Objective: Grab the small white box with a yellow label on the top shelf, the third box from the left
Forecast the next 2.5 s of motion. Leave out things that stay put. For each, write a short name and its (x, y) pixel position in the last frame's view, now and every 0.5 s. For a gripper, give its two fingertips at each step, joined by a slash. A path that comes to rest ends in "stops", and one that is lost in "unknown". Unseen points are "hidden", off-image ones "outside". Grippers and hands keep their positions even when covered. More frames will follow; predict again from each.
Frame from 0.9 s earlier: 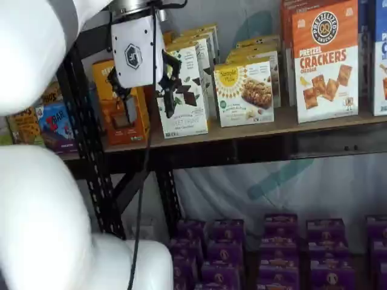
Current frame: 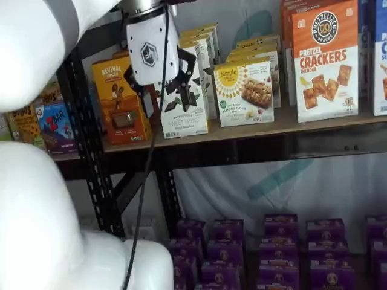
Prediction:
gripper: (150, 115)/(184, 109) (162, 110)/(197, 105) (170, 108)/(204, 102) (177, 106)/(211, 100) (184, 101)/(219, 94) (192, 93)/(226, 85)

